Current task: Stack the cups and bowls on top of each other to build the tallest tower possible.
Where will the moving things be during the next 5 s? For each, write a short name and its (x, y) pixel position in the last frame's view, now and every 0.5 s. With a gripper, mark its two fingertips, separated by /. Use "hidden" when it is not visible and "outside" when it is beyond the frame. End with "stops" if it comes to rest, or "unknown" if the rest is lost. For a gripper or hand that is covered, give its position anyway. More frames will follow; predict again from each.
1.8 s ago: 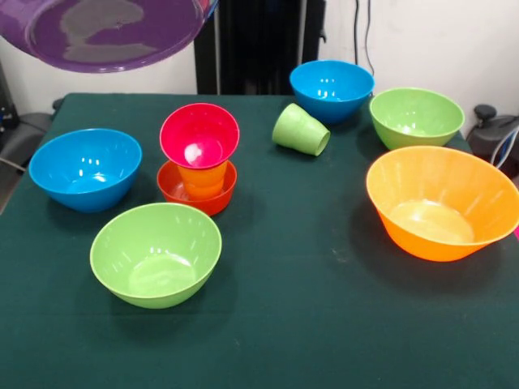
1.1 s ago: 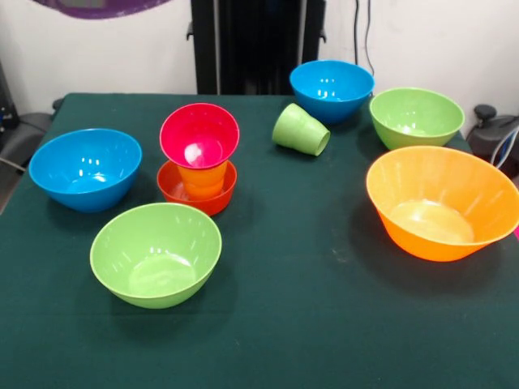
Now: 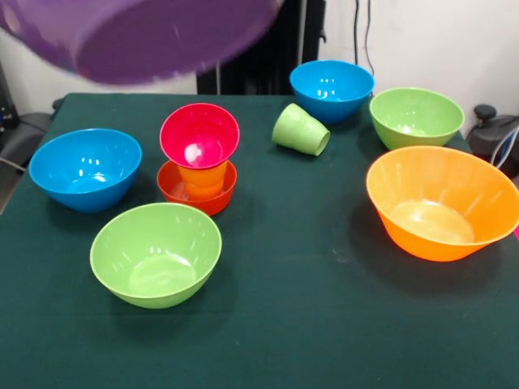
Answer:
purple bowl: (130, 16) (175, 109) (209, 185) (206, 154) (201, 149) (210, 153) (214, 164) (191, 147) (174, 123) (186, 136) (221, 146)
gripper: outside (318, 142)/(318, 142) (320, 197)/(320, 197) (305, 163)/(305, 163) (300, 157)/(300, 157) (306, 159)/(306, 159) (303, 175)/(303, 175) (273, 157)/(273, 157) (252, 129)/(252, 129) (261, 152)/(261, 152) (289, 158)/(289, 158)

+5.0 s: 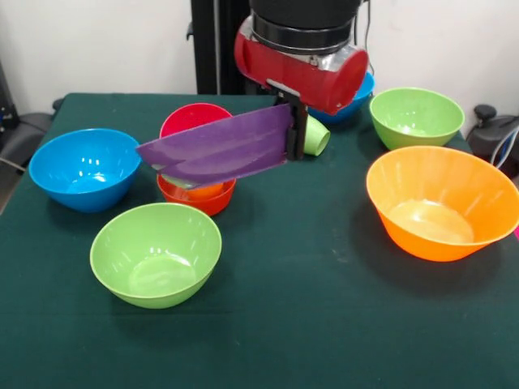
purple bowl: (221, 146) (213, 133) (203, 116) (187, 91) (165, 91) (196, 56) (200, 51) (183, 69) (173, 80) (171, 95) (174, 118)
gripper: (284, 159)/(284, 159) (289, 152)/(289, 152) (272, 137)/(272, 137) (260, 112)/(260, 112) (241, 123)/(241, 123) (258, 82)/(258, 82) (274, 58)/(274, 58) (243, 91)/(243, 91) (234, 100)/(234, 100) (228, 111)/(228, 111) (228, 140)/(228, 140)

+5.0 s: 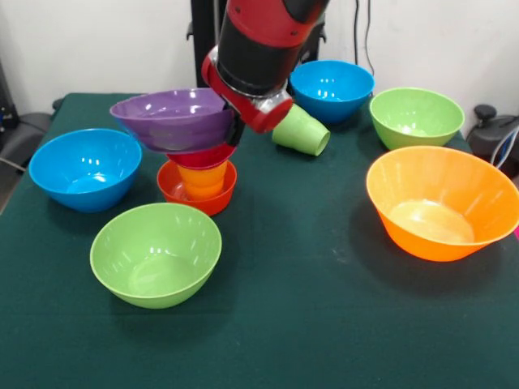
purple bowl: (174, 120) (179, 124) (179, 122) (183, 124) (191, 129) (195, 132) (198, 132) (199, 129) (194, 125) (190, 121) (187, 120)
gripper: (229, 142)/(229, 142) (231, 148)/(231, 148) (231, 146)/(231, 146) (233, 145)/(233, 145) (244, 154)/(244, 154) (250, 161)/(250, 161) (252, 161)/(252, 161) (254, 157)/(254, 157) (246, 152)/(246, 152) (240, 152)/(240, 152) (239, 152)/(239, 152)

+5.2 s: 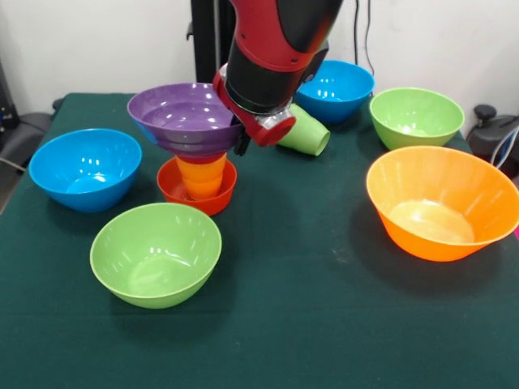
purple bowl: (187, 119) (182, 116) (178, 115) (176, 114) (175, 115) (175, 115) (174, 116) (175, 118) stops
gripper: (237, 151)/(237, 151) (232, 150)/(232, 150) (227, 150)/(227, 150) (224, 151)/(224, 151) (222, 152)/(222, 152) (221, 154)/(221, 154) (219, 155)/(219, 155) (222, 156)/(222, 156) (223, 155)/(223, 155) (224, 154)/(224, 154) (229, 155)/(229, 155)

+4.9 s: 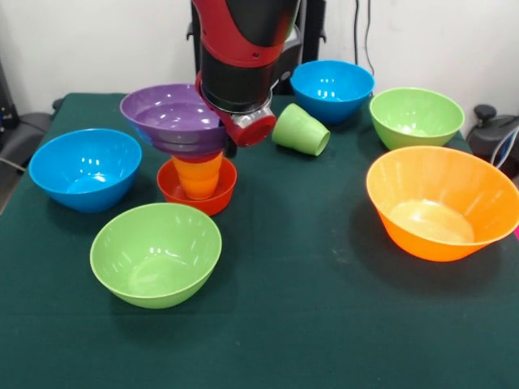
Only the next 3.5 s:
purple bowl: (178, 119) (181, 120) (194, 118) (206, 95) (190, 55) (162, 20) (148, 6) (148, 6)
small pink bowl: (192, 132) (194, 133) (202, 131) stops
gripper: (228, 154)/(228, 154) (229, 155)/(229, 155) (245, 146)/(245, 146) (257, 128)/(257, 128) (245, 84)/(245, 84) (211, 38)/(211, 38) (195, 31)/(195, 31) (205, 30)/(205, 30)

